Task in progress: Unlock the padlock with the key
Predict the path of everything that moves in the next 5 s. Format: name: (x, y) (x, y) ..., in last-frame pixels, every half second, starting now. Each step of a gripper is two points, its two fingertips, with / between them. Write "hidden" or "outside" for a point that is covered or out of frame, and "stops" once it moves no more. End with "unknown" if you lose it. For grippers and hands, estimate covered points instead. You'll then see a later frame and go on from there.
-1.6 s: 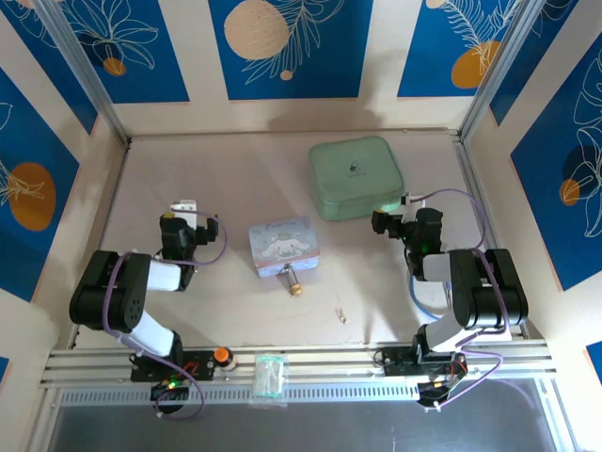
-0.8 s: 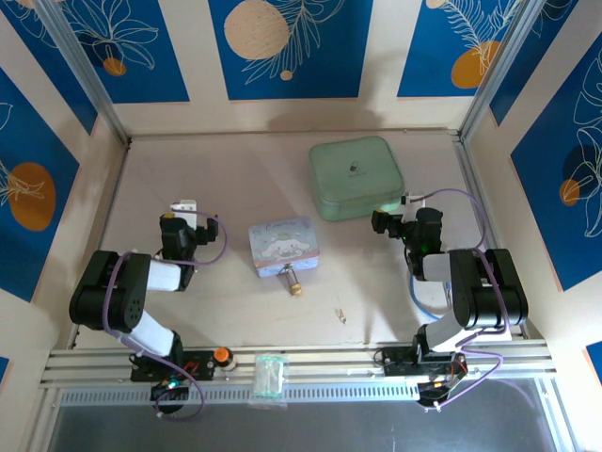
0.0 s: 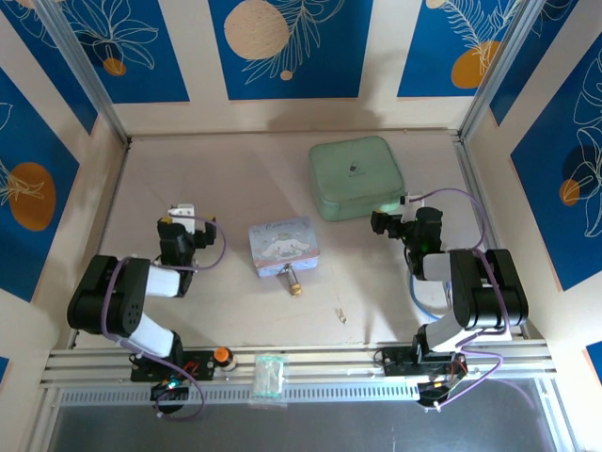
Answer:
robot's left gripper: (173, 218)/(205, 217) (154, 209)/(187, 198) (200, 219)/(223, 207) (249, 254)/(275, 247) (266, 271)/(294, 266) (268, 271)/(295, 265) (266, 274)/(293, 268) (272, 275)/(298, 269) (282, 279)/(304, 273) (291, 294)/(302, 272) (302, 288)/(302, 258)
robot's right gripper: (379, 211)/(409, 210) (379, 189)/(411, 190) (359, 228)/(388, 232) (340, 295)/(364, 294) (338, 316)/(353, 314) (341, 320)/(350, 318) (348, 319)/(348, 319) (346, 315)/(347, 315) (345, 316)/(346, 316) (329, 296)/(329, 296) (305, 278)/(305, 278)

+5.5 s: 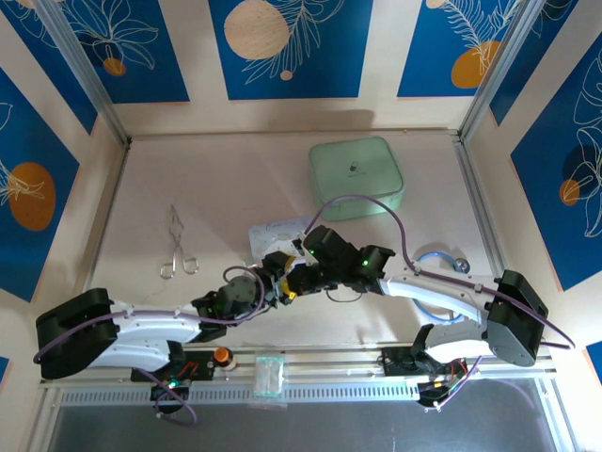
small metal key: hidden hidden (293, 285) (291, 270) (291, 248) (289, 242) (290, 241) (290, 240) (298, 247) (311, 258) (324, 270)
robot's left gripper: (297, 278)/(293, 257) (289, 271)/(287, 263) (289, 271)/(289, 270) (286, 255)/(286, 255) (288, 235)/(288, 235) (288, 228)/(288, 228) (287, 227)/(287, 227) (286, 229)/(287, 229) (272, 238)/(284, 232) (278, 279)/(295, 276) (284, 288)/(302, 287)
robot's right gripper: (290, 283)/(290, 283) (295, 282)/(295, 282) (297, 283)/(297, 283) (293, 271)/(318, 270) (296, 243)/(304, 245) (288, 243)/(290, 243) (288, 240)/(289, 240) (290, 242)/(290, 242) (300, 248)/(300, 248) (324, 267)/(324, 267) (329, 276)/(329, 276)

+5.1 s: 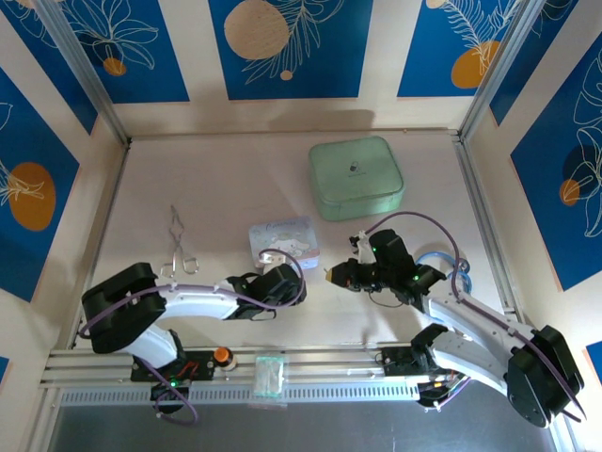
small metal key: (326, 272) (327, 274) (323, 279) (314, 283) (306, 287) (304, 286) (304, 283) (304, 280) (305, 282) (306, 285) (306, 288)
robot's left gripper: (283, 288)/(300, 287) (290, 284)/(298, 283) (293, 284)/(296, 283) (289, 277)/(291, 275) (292, 273)/(293, 271) (296, 269)/(296, 267) (297, 269)/(298, 267) (299, 270)/(300, 268) (300, 269)/(301, 267) (301, 275)/(302, 273) (300, 277)/(301, 275)
robot's right gripper: (329, 276)/(330, 276) (330, 279)/(331, 279) (325, 283)/(325, 283) (313, 290)/(313, 290) (306, 291)/(307, 291) (307, 286)/(307, 286) (307, 282)/(307, 282) (305, 279)/(305, 279) (306, 278)/(309, 283) (310, 283)/(310, 284) (308, 283)/(311, 287)

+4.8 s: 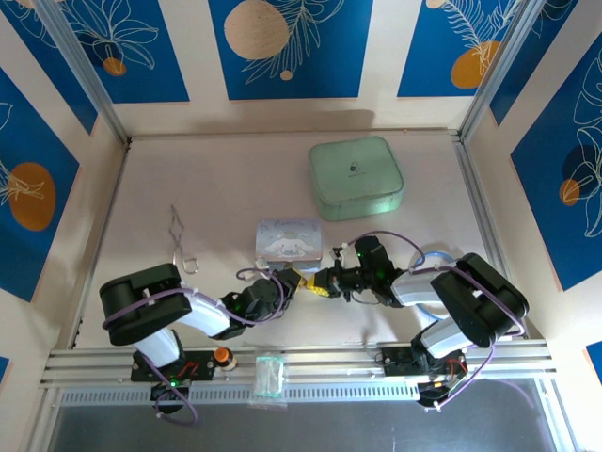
small metal key: (307, 286) (305, 290) (304, 294) (301, 299) (302, 299) (300, 299) (300, 297) (303, 292) (309, 289) stops
robot's right gripper: (308, 285)/(308, 285) (318, 283)/(325, 286) (308, 294)/(330, 276) (304, 300)/(312, 287) (308, 300)/(314, 290) (304, 301)/(309, 293) (304, 297)/(305, 296) (304, 296)/(305, 295) (310, 291)/(311, 291) (313, 292)/(317, 289) (313, 289)/(321, 286)

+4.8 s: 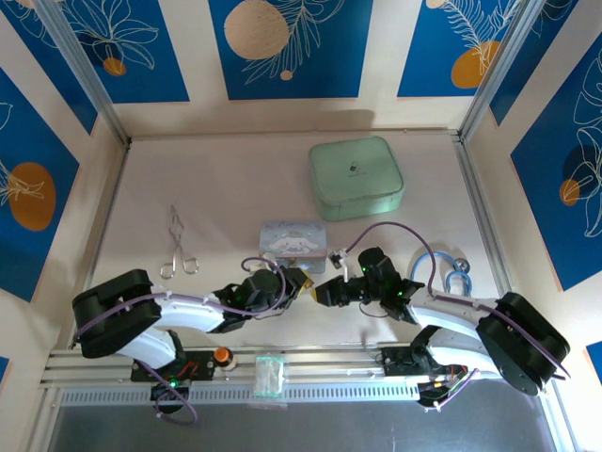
robot's left gripper: (307, 277)/(307, 275) (305, 279)/(306, 277) (300, 285)/(301, 283) (290, 287)/(292, 287) (278, 288)/(282, 288) (275, 290)/(280, 290) (272, 293)/(279, 294) (274, 296)/(281, 297) (274, 299)/(281, 300) (276, 301)/(284, 303) (270, 296)/(294, 303)
robot's right gripper: (313, 291)/(320, 288) (314, 287)/(323, 284) (320, 280)/(332, 279) (326, 282)/(340, 282) (328, 283)/(342, 283) (327, 283)/(341, 284) (325, 281)/(340, 283) (325, 281)/(340, 283) (325, 281)/(339, 282) (324, 281)/(339, 282) (316, 280)/(340, 281)

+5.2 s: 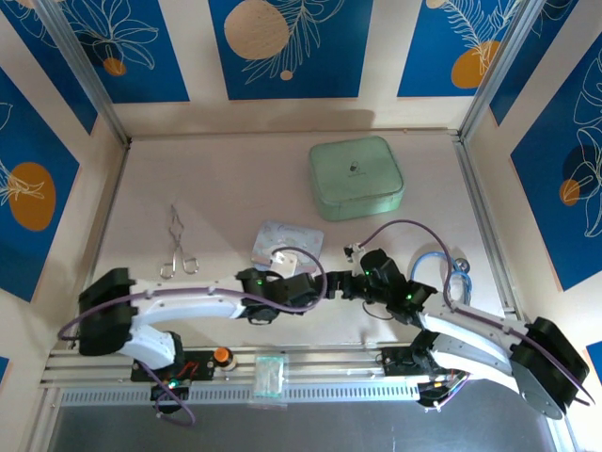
small metal key: hidden (277, 308) hidden hidden hidden hidden (304, 303) (312, 305) hidden hidden hidden
brass padlock: hidden (281, 292) hidden hidden hidden (289, 289) (298, 288) (311, 285) (319, 285) (331, 290) (333, 291)
light blue cartoon tin box: (287, 251) (287, 251) (287, 251) (287, 251) (287, 251) (290, 251) (298, 250) (306, 248) (313, 246) (320, 250) (322, 250)
robot's left gripper: (263, 283)/(298, 291) (241, 265)/(272, 260) (238, 269)/(267, 261) (238, 273)/(267, 265) (238, 273)/(267, 265) (236, 263)/(267, 258) (249, 241)/(279, 257) (279, 242)/(296, 266) (295, 255)/(305, 283) (304, 269)/(311, 288) (315, 266)/(323, 289)
robot's right gripper: (316, 280)/(340, 277) (300, 290)/(324, 283) (282, 296)/(300, 290) (278, 300)/(295, 294) (281, 301)/(291, 297) (294, 300)/(298, 299) (302, 295)/(306, 294) (311, 295)/(315, 295) (320, 290)/(324, 291) (334, 298)/(338, 299) (336, 299)/(340, 300)

